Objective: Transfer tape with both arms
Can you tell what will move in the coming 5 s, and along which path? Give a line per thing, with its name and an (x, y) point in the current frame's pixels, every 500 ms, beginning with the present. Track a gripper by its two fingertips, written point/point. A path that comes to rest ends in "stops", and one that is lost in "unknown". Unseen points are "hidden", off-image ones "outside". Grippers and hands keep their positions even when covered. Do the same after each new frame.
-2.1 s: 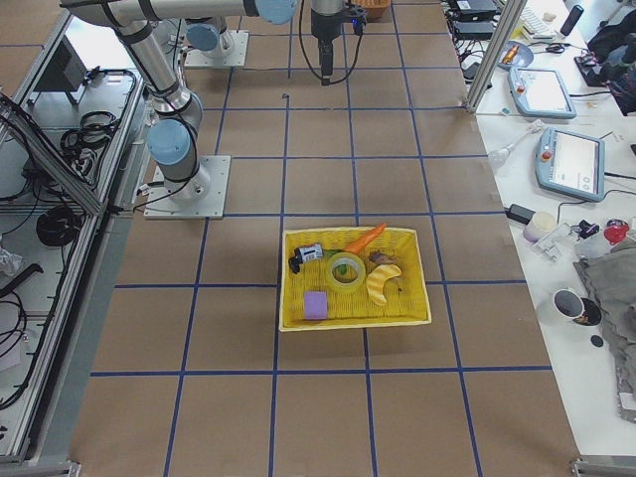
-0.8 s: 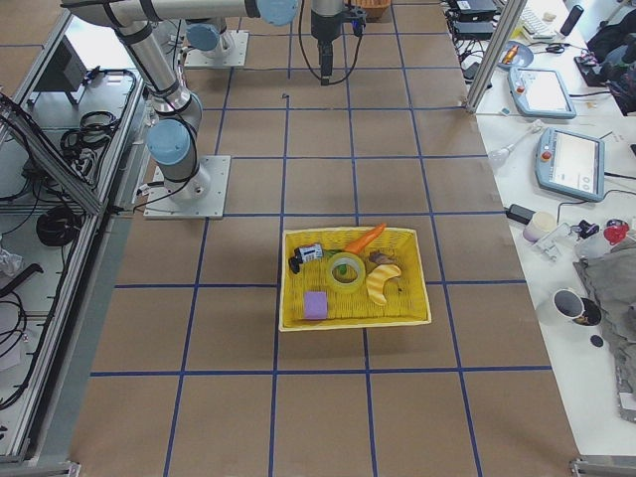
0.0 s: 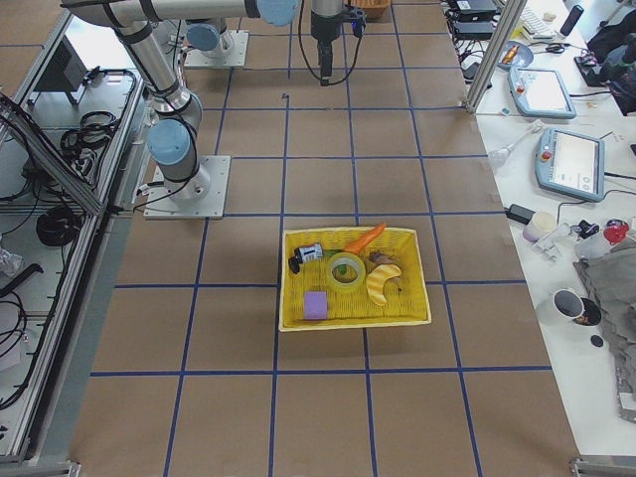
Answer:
yellow tape roll: (345, 272) (345, 272) (345, 272) (345, 272) (345, 273) (346, 273) (346, 274) (346, 275) (346, 276) (348, 234) (351, 178)
robot's right gripper: (323, 67)/(324, 86) (323, 68)/(324, 87) (331, 84)/(332, 103) (347, 146)/(350, 170) (340, 211)/(346, 238) (336, 244)/(344, 271) (338, 252)/(345, 278) (340, 258)/(343, 274) (342, 260)/(343, 266) (341, 241)/(342, 247) (358, 170)/(358, 175)

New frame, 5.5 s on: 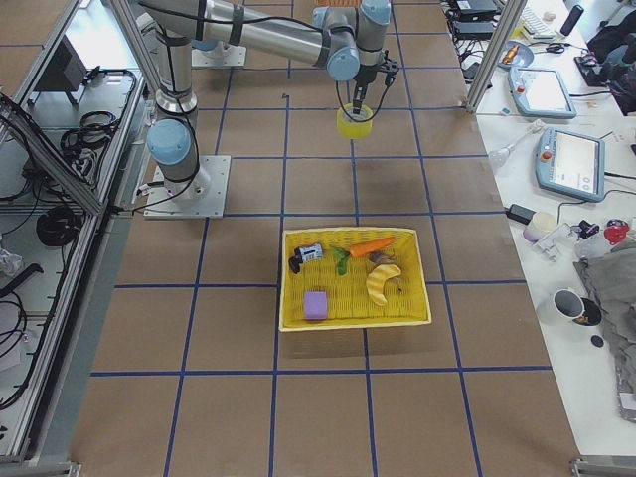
yellow tape roll: (355, 121) (345, 112) (335, 104) (331, 100) stops
robot's left gripper: outside outside outside outside outside outside (348, 18)/(352, 31) (337, 58)/(340, 72) (331, 80)/(333, 95) (327, 92)/(328, 103) (334, 84)/(334, 88)
robot's right gripper: (357, 111)/(356, 114) (347, 94)/(345, 98) (336, 91)/(335, 94) (335, 89)/(334, 93) (339, 84)/(334, 95) (355, 74)/(349, 92) (343, 76)/(341, 93) (333, 74)/(330, 90) (339, 73)/(336, 90) (340, 69)/(339, 88) (344, 70)/(343, 89)

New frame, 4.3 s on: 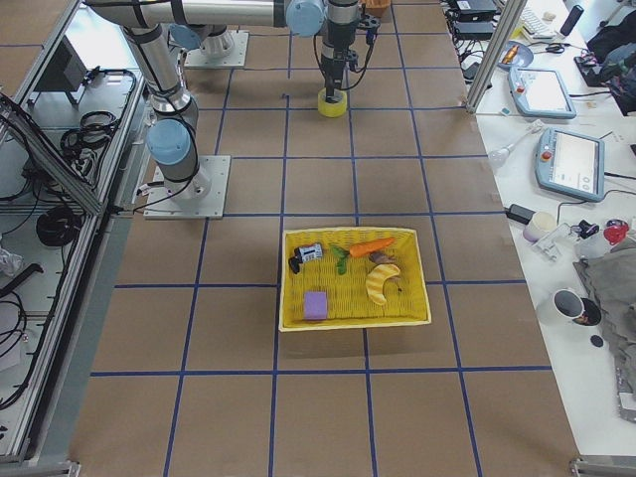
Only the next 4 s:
robot's left gripper: (327, 88)/(329, 101) (328, 94)/(329, 98) (343, 54)/(343, 58) outside/(348, 2) outside outside outside outside outside

